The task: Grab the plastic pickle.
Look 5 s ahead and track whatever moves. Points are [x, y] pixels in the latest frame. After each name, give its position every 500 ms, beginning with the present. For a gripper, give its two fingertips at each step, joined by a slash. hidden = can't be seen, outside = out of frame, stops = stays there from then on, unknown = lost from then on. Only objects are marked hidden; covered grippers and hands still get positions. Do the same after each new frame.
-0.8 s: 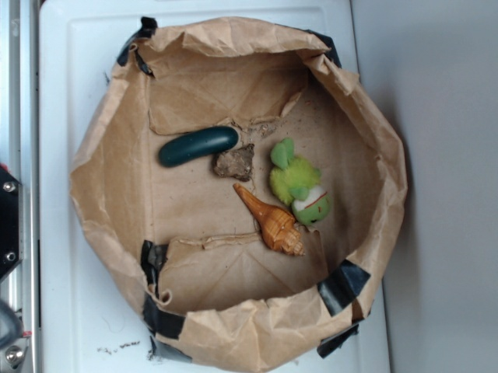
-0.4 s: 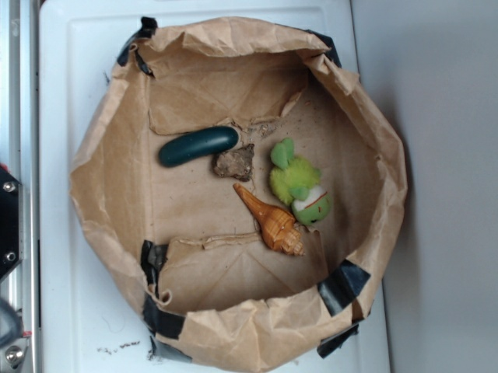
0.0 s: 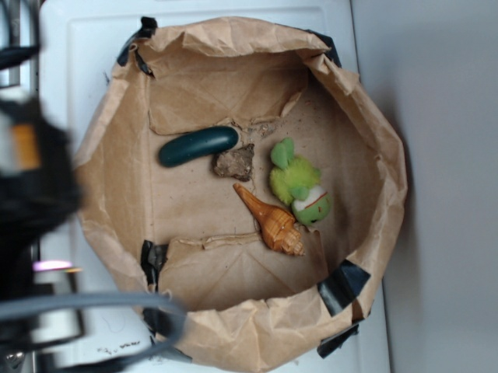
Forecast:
brown rock: [234, 162] [234, 162] [234, 162] [234, 162] [234, 162] [234, 162] [243, 162] [251, 161] stops
robot gripper: [51, 159]/[47, 253] [97, 145]/[94, 235] [143, 130]/[142, 217] [168, 124]/[165, 208] [177, 124]/[173, 206] [202, 108]/[202, 184] [225, 95]/[233, 166] [222, 97]/[231, 168] [198, 104]/[211, 175] [189, 102]/[203, 171] [195, 108]/[208, 172]

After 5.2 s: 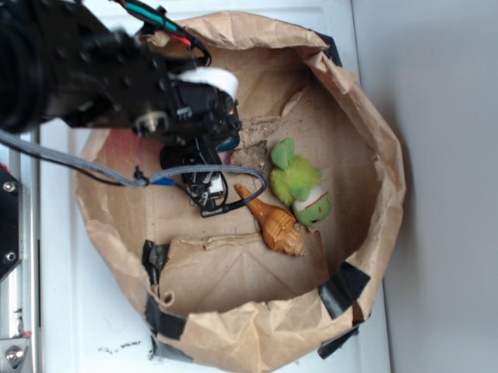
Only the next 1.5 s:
dark green plastic pickle: [201, 147] [203, 150] [181, 156] [158, 161]
robot gripper: [200, 118]/[212, 179] [207, 132]/[213, 170] [183, 138]/[192, 174] [157, 140]/[171, 180]

